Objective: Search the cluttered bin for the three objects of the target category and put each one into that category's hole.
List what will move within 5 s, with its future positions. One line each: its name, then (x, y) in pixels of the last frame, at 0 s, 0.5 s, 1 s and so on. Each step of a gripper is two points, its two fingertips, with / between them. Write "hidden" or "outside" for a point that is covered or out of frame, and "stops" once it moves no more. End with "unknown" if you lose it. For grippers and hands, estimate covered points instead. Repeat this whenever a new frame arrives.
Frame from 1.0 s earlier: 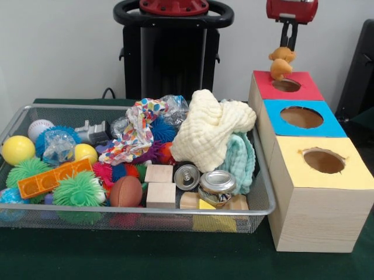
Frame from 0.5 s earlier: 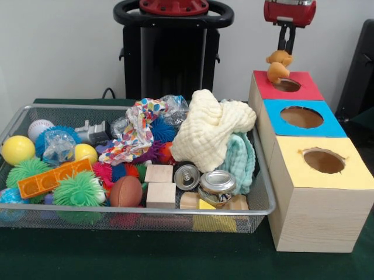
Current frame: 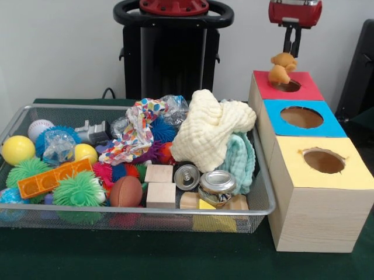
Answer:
orange toy monkey: (282, 68) (297, 72) (303, 73) (302, 75) (296, 78) (297, 77) (302, 73) (293, 73) (279, 74) (282, 73) (285, 74)
robot gripper: (286, 56)/(294, 57) (299, 57)/(307, 57) (305, 57)/(313, 57) (304, 59)/(312, 59) (297, 61)/(305, 62) (298, 60)/(306, 61) (302, 57)/(311, 58) (292, 56)/(300, 57) (274, 57)/(282, 59) (278, 56)/(287, 57) (282, 56)/(291, 57)

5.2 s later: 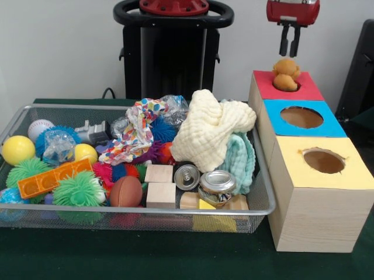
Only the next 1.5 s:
robot gripper: (283, 55)/(293, 57) (276, 54)/(297, 57) (271, 48)/(295, 52) (253, 49)/(276, 54)

